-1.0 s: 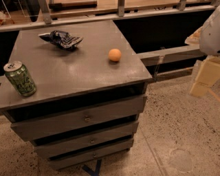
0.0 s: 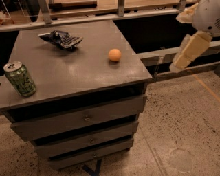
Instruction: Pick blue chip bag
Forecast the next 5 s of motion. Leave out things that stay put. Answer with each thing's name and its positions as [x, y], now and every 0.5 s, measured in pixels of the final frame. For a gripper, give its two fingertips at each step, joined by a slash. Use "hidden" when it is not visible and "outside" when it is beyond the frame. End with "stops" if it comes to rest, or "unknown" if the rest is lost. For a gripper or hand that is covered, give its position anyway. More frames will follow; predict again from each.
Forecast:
robot gripper: [172, 70]/[177, 19] [155, 60]/[163, 15] [137, 50]/[149, 11] [126, 44]/[140, 9] [118, 47]/[133, 12] [105, 51]/[121, 15] [90, 54]/[110, 17] [80, 54]/[99, 18] [70, 53]/[88, 18] [64, 53]/[82, 20] [61, 54]/[77, 21]

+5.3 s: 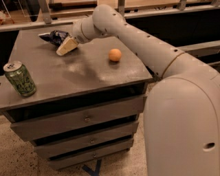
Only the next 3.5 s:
blue chip bag: [61, 40] [61, 40] [60, 40] [57, 40] [49, 42] [51, 36] [52, 30] [53, 26]
robot gripper: [58, 54]/[74, 22] [57, 54]/[72, 24] [56, 50]/[67, 28] [56, 45]/[62, 32] [56, 39]/[58, 34] [58, 32]/[60, 27] [59, 25]/[61, 20] [60, 21]/[63, 16]

